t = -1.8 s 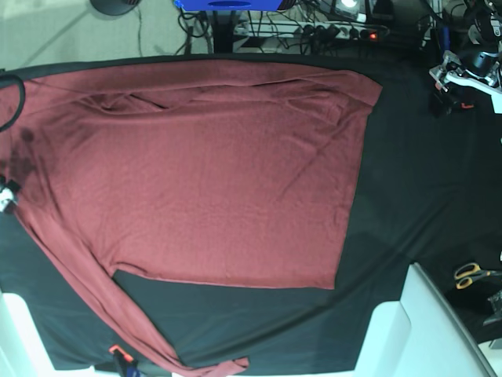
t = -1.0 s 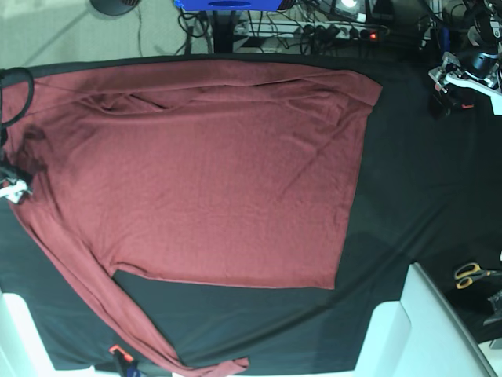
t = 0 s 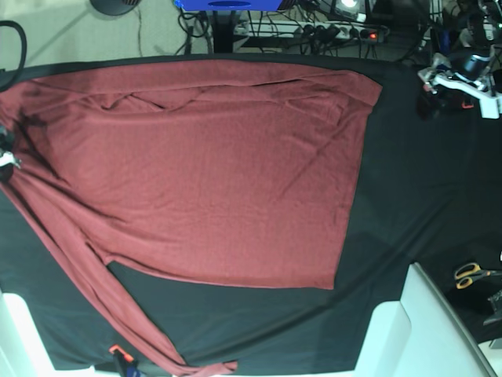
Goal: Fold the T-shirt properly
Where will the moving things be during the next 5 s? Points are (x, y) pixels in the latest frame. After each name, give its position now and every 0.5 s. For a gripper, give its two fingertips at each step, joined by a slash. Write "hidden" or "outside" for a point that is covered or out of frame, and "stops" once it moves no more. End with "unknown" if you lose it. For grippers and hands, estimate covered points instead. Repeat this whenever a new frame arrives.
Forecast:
dark red long-sleeved T-shirt: (187, 177) (188, 177) (189, 177) (189, 177) (189, 177) (189, 178) (188, 178) (187, 178) (187, 178) (187, 171) (186, 166)
robot's left gripper: (451, 105)/(427, 116) (441, 112)/(417, 124) (442, 110)/(418, 122) (442, 108)/(418, 120) (440, 109)/(417, 121) (445, 131)/(419, 142) (398, 201)/(371, 210) (364, 211)/(334, 218) (337, 214)/(325, 218) (356, 200)/(354, 201) (361, 176)/(360, 176)
robot's right gripper: (4, 184)/(3, 183) (17, 160)/(14, 159) (18, 219)/outside (47, 214)/(26, 210) (44, 215)/(43, 215) (31, 232)/(30, 232) stops

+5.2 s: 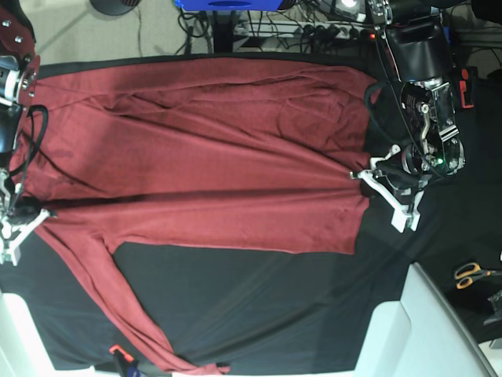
dark red long-sleeved T-shirt: (185, 164) (184, 164) (184, 164) (184, 164) (184, 164) (185, 166) (187, 170) (186, 172) (185, 165) (182, 157) (178, 149)
robot's left gripper: (368, 191)/(367, 191) (389, 221)/(360, 224) (360, 245)/(334, 251) (361, 241)/(335, 248) (341, 239)/(337, 240) (349, 256)/(348, 256) (356, 286)/(355, 286) (358, 283)/(357, 283) (354, 259)/(353, 259) (347, 223)/(346, 223) (350, 202)/(349, 202)
robot's right gripper: (31, 228)/(30, 228) (31, 228)/(30, 228) (31, 228)/(30, 228) (31, 228)/(30, 228) (30, 228)/(30, 228) (30, 234)/(29, 234) (21, 261)/(21, 261) (22, 259)/(21, 259) (27, 236)/(26, 236) (25, 213)/(24, 213) (13, 205)/(12, 205)

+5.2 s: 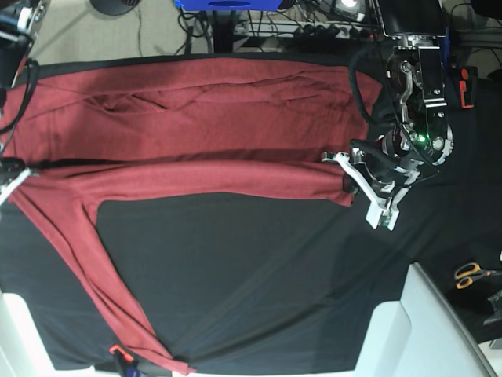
robot's left gripper: (350, 190)/(349, 190) (354, 174)/(353, 174) (354, 152)/(352, 152) (359, 148)/(358, 148) (359, 141)/(358, 140) (358, 134)/(357, 134) (358, 135)/(357, 135) (357, 134)/(356, 134) (357, 127)/(356, 126) (380, 134)/(350, 125) (352, 155)/(352, 155)
robot's right gripper: (8, 193)/(7, 193) (14, 172)/(14, 172) (22, 160)/(21, 160) (15, 156)/(15, 155) (16, 152)/(16, 152) (17, 152)/(16, 152) (17, 152)/(16, 152) (17, 149)/(16, 149) (18, 145)/(17, 145) (15, 156)/outside (5, 179)/(4, 179)

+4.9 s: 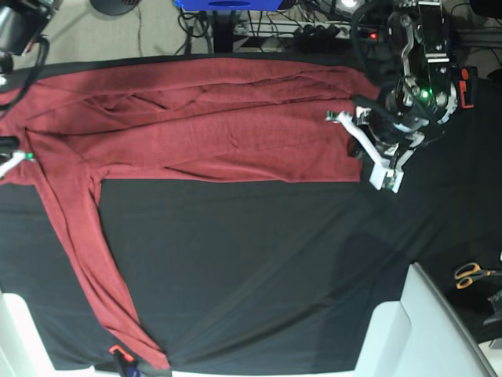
robot's left gripper: (354, 154)/(354, 154) (348, 140)/(348, 140) (347, 137)/(347, 137) (349, 137)/(349, 137) (349, 136)/(349, 136) (349, 137)/(349, 137) (349, 136)/(349, 136) (349, 136)/(349, 136) (350, 137)/(350, 137) (360, 135)/(360, 135) (361, 141)/(361, 141)
robot's right gripper: outside (15, 180)/(15, 180) (14, 176)/(13, 176) (11, 181)/(11, 181) (2, 183)/(1, 183) outside (4, 197)/(4, 197) (11, 187)/(11, 187) outside (64, 232)/(38, 231) (72, 243)/(43, 240)

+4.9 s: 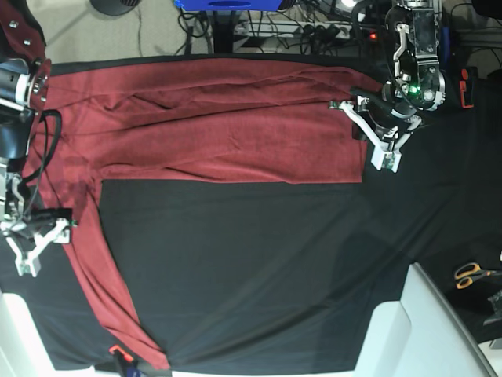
dark red long-sleeved T-shirt: (176, 139) (176, 139) (176, 139) (177, 137) (179, 134) (179, 133) stops
robot's left gripper: (359, 137)/(359, 137) (366, 154)/(366, 154) (419, 136)/(419, 136) (427, 130)/(427, 130) (424, 122)/(424, 122) (422, 123)/(422, 123) (420, 118)/(420, 118) stops
robot's right gripper: (68, 243)/(39, 241) (71, 230)/(48, 225) (55, 233)/(54, 233) (60, 207)/(58, 207) (80, 159)/(78, 159) (93, 124)/(91, 124) (100, 126)/(76, 131) (78, 233)/(56, 233) (88, 231)/(69, 226) (75, 222)/(75, 222) (82, 228)/(82, 228)

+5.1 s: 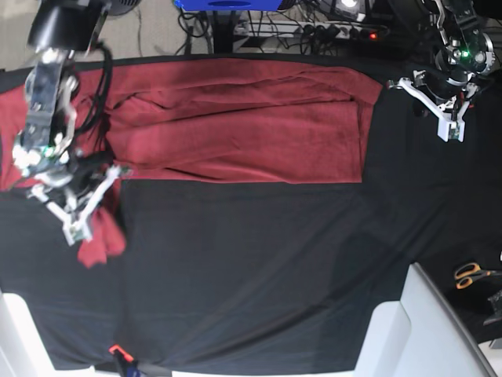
robot's left gripper: (420, 114)/(420, 114) (420, 114)/(420, 114) (418, 113)/(418, 113) (418, 114)/(418, 114) (422, 111)/(422, 111) (444, 76)/(444, 76) (450, 74)/(450, 74) (448, 75)/(448, 75) (426, 82)/(426, 82) (430, 85)/(424, 85) (419, 90)/(389, 93)
robot's right gripper: (97, 211)/(96, 211) (164, 157)/(164, 158) (214, 126)/(214, 127) (220, 105)/(205, 112) (185, 176)/(165, 181) (173, 197)/(156, 198) (170, 193)/(169, 193) (199, 169)/(198, 170) (256, 131)/(256, 131) (299, 116)/(277, 137) (218, 110)/(184, 131)

